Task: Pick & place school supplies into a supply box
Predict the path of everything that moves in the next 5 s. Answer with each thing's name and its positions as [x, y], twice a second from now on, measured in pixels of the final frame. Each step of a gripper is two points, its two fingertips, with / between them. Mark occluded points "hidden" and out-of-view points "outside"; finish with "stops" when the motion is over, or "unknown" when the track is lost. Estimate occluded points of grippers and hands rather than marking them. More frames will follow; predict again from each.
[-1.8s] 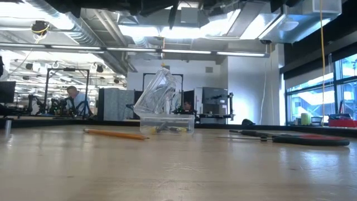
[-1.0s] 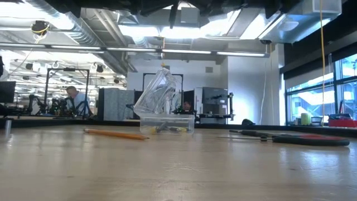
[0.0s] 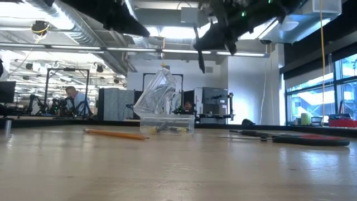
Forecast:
black pen: [199, 50] [198, 75] [189, 92] [186, 100] [186, 105] [186, 106] [186, 106] [186, 105] [180, 118] [176, 127] [175, 127]
robot's left gripper: [149, 35]/[149, 34] [140, 50]/[139, 50] [135, 57]/[134, 57] [124, 67]/[122, 66] [117, 90]/[115, 90] [108, 112]/[104, 112] [107, 114]/[102, 114] [108, 114]/[102, 115] [108, 114]/[101, 115] [106, 114]/[98, 115] [107, 122]/[99, 123]
robot's right gripper: [195, 49]/[196, 50] [194, 73]/[195, 75] [183, 91]/[184, 93] [183, 104]/[185, 106] [183, 105]/[185, 108] [184, 107]/[186, 110] [184, 107]/[186, 110] [184, 107]/[186, 110] [183, 106]/[187, 111] [182, 91]/[185, 97] [189, 70]/[191, 76]

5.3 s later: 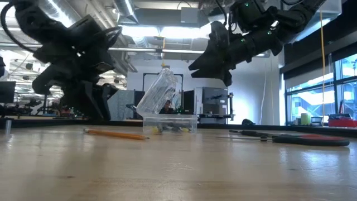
orange pencil: [116, 134] [116, 134] [116, 134] [116, 134] [119, 134] [128, 133] [133, 133] [133, 133] [145, 126] [162, 116] [189, 109]
robot's left gripper: [108, 119]/[101, 119] [103, 119]/[96, 120] [99, 119]/[92, 118] [99, 122]/[92, 122] [99, 134]/[93, 133] [102, 139]/[98, 139] [103, 139]/[102, 139] [104, 136]/[104, 136] [105, 129]/[104, 129] [133, 118]/[133, 118] [158, 114]/[158, 114]
robot's right gripper: [189, 69]/[192, 76] [190, 70]/[192, 76] [190, 70]/[192, 76] [190, 70]/[192, 76] [190, 70]/[192, 76] [190, 70]/[192, 77] [190, 70]/[192, 76] [188, 63]/[189, 69] [188, 61]/[188, 67] [196, 62]/[195, 63] [202, 60]/[201, 63]

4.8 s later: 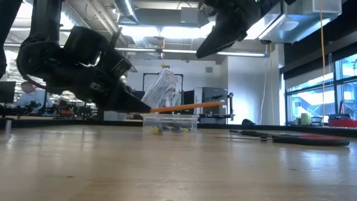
clear plastic supply box with hinged lid: [167, 107] [174, 108] [178, 108] [178, 108] [178, 108] [178, 108] [178, 108] [178, 108] [178, 108] [178, 108] [175, 108]
black pen: [175, 127] [181, 128] [186, 128] [186, 128] [186, 128] [186, 128] [186, 128] [186, 128] [186, 128] [186, 128] [183, 128]
orange pencil: [177, 108] [208, 111] [223, 105] [221, 106] [223, 96] [223, 96] [234, 100] [246, 104] [220, 98] [197, 108] [184, 119]
robot's left gripper: [149, 111]/[149, 111] [173, 111]/[172, 111] [188, 104]/[188, 104] [189, 104]/[189, 104] [189, 94]/[189, 94] [188, 95]/[188, 95] [185, 99]/[185, 99] [154, 99]/[151, 99] [140, 97]/[138, 96] stops
robot's right gripper: [199, 55]/[199, 58] [207, 65]/[205, 68] [219, 95]/[216, 97] [222, 103]/[219, 105] [219, 100]/[217, 104] [218, 101]/[217, 103] [223, 104]/[222, 104] [237, 110]/[237, 111] [205, 101]/[207, 101] [188, 110]/[189, 111] [182, 111]/[183, 112]

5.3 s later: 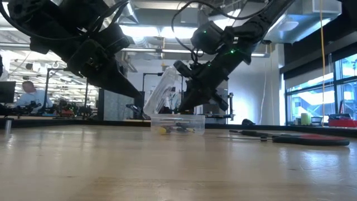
thick dark gray marker: [256, 133] [256, 133] [256, 133] [256, 133] [256, 133] [256, 133] [256, 133] [256, 133] [256, 133] [254, 133] [231, 122]
robot's right gripper: [180, 110]/[181, 110] [199, 103]/[199, 103] [240, 102]/[241, 102] [247, 108]/[250, 109] [246, 117]/[250, 118] [253, 127]/[256, 127] [253, 131]/[257, 131] [253, 131]/[257, 131] [257, 141]/[260, 141] [254, 137]/[255, 136] [218, 105]/[220, 106]

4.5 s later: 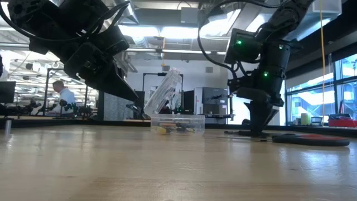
clear plastic supply box with hinged lid: [173, 108] [173, 108] [173, 108] [171, 108] [163, 107] stops
black pen: [181, 127] [181, 127] [181, 127] [178, 127] [168, 125] [166, 127] stops
orange pencil: [175, 127] [175, 127] [175, 127] [173, 127] [162, 126] [159, 128] stops
thick dark gray marker: [254, 133] [231, 122] [207, 111] [185, 105] [174, 114] [170, 120] [169, 122] stops
robot's right gripper: [254, 137]/[255, 136] [218, 105]/[220, 106] [194, 97]/[196, 98] [176, 100]/[178, 102] [172, 115]/[175, 117] [173, 115]/[177, 117] [175, 117]/[182, 120] [205, 103]/[210, 105] [276, 84]/[275, 85] [341, 83]/[315, 85] outside

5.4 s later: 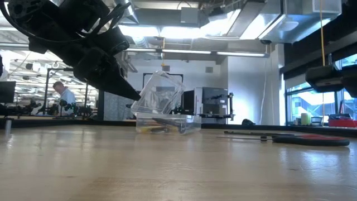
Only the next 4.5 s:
orange pencil: [157, 128] [157, 128] [157, 128] [157, 128] [157, 128] [157, 128] [157, 128] [157, 128] [157, 128] [164, 129]
thick dark gray marker: [168, 123] [168, 123] [168, 123] [168, 123] [168, 123] [168, 123] [168, 123] [168, 123] [168, 123] [177, 125]
orange pencil with yellow eraser cap: hidden hidden hidden hidden hidden hidden [297, 102] [246, 92] [217, 88] [207, 86]
robot's left gripper: [139, 99]/[138, 99] [139, 98]/[139, 98] [139, 98]/[139, 98] [139, 98]/[139, 98] [139, 99]/[138, 99] [139, 99]/[138, 99] [139, 99]/[138, 99] [111, 109]/[110, 110] [124, 101]/[125, 103] [143, 106]/[144, 107]
robot's right gripper: outside outside outside outside outside [346, 125]/[340, 124] [240, 68]/[240, 68] [211, 73]/[212, 73] [197, 71]/[198, 72] [201, 75]/[202, 76]

